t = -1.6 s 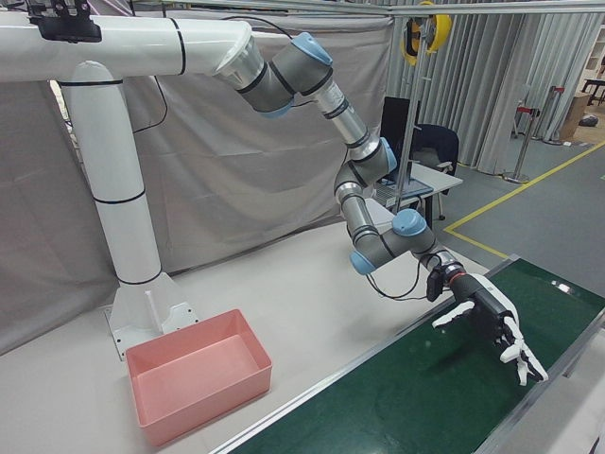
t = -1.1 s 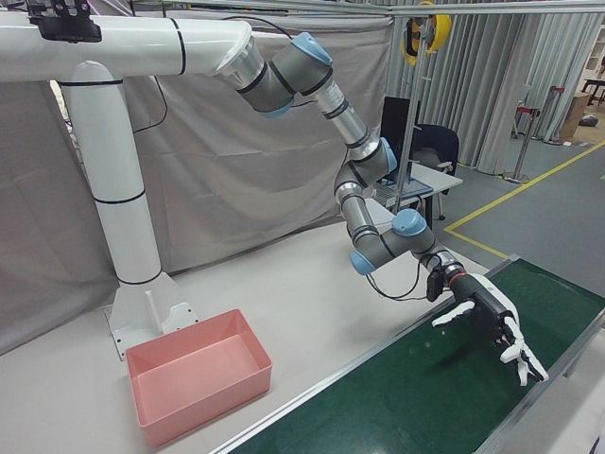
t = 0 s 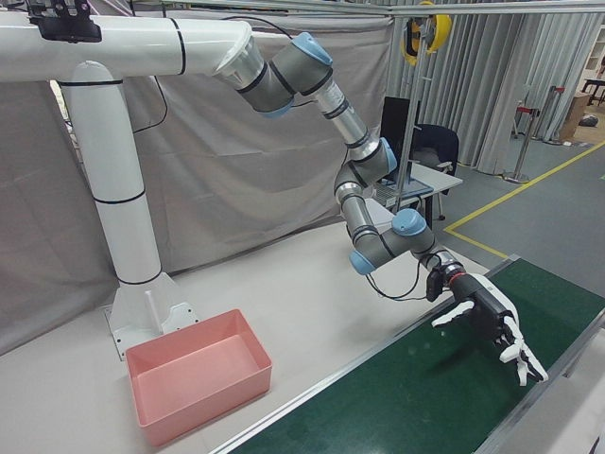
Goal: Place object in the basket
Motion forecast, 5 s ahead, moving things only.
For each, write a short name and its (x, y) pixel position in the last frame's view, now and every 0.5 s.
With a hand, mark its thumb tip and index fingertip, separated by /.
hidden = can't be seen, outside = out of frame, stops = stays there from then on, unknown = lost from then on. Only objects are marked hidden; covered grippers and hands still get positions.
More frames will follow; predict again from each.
five-fingered robot hand: (434, 323)/(502, 359) (433, 324)/(502, 359) (433, 325)/(502, 360) (433, 325)/(503, 361) (433, 329)/(503, 364) (431, 333)/(502, 369) (425, 338)/(492, 376) (419, 344)/(485, 384) (416, 349)/(481, 391) (415, 353)/(481, 395) (414, 357)/(480, 399)

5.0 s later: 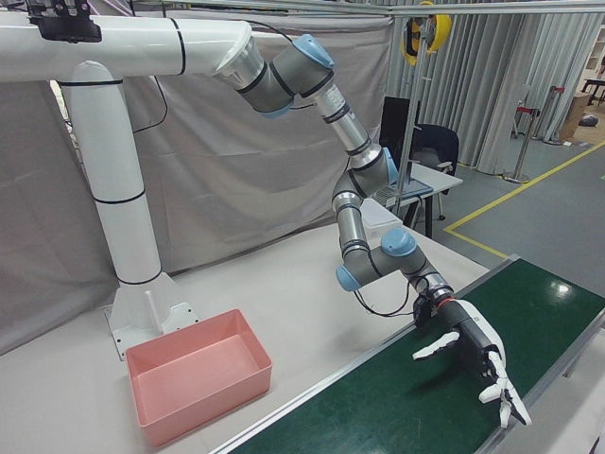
white paper cup: hidden hidden hidden hidden hidden hidden (346, 452) (359, 448) (372, 444) (385, 439) (395, 432)

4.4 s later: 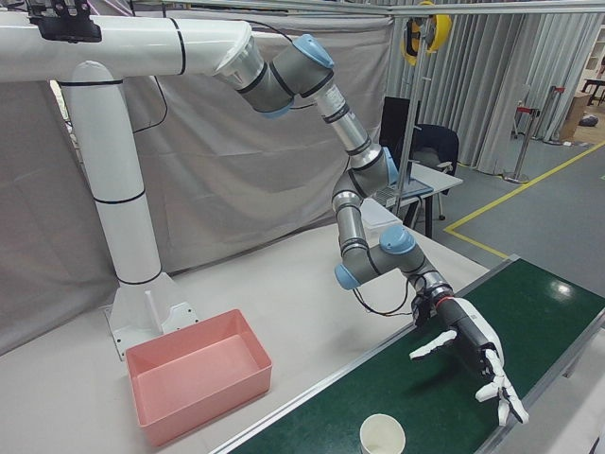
white paper cup: (382, 441) (393, 434) (403, 426) (414, 418) (424, 409) (433, 401) (441, 394) (450, 387) (456, 381) (452, 368) (436, 348)
five-fingered robot hand: (411, 356)/(477, 398) (412, 356)/(478, 398) (411, 358)/(475, 400) (407, 359)/(470, 403) (410, 359)/(474, 402) (411, 360)/(476, 403) (412, 361)/(477, 404) (413, 363)/(478, 406) (421, 373)/(473, 398) (419, 369)/(463, 381) (406, 349)/(448, 356)

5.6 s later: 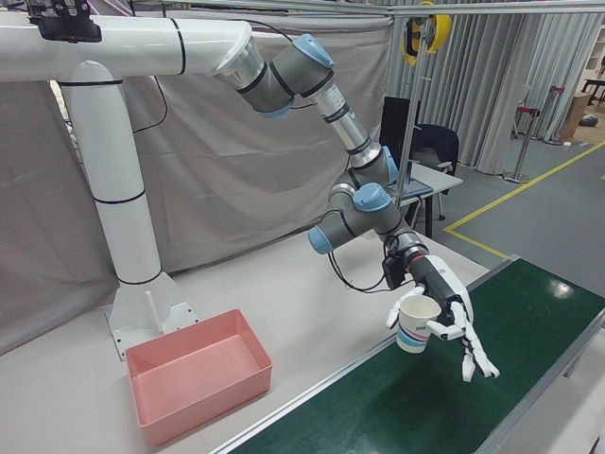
white paper cup: (417, 323) (353, 321) (289, 318) (225, 316) (216, 319) (222, 343) (230, 367) stops
five-fingered robot hand: (389, 324)/(428, 325) (329, 319)/(358, 328) (268, 313)/(288, 330) (207, 307)/(218, 332) (198, 301)/(207, 333) (199, 297)/(206, 333) (209, 291)/(216, 327) (232, 275)/(247, 307) (255, 259)/(279, 287) (279, 245)/(311, 272) (305, 237)/(346, 272)

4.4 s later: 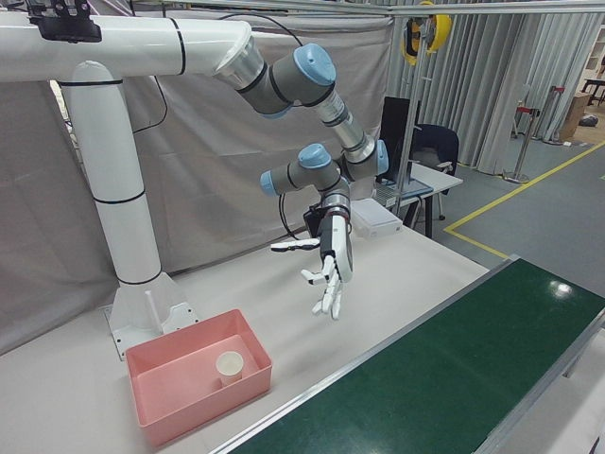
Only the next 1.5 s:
five-fingered robot hand: (272, 247)/(302, 272) (299, 239)/(337, 272) (322, 240)/(367, 274) (339, 243)/(389, 275)

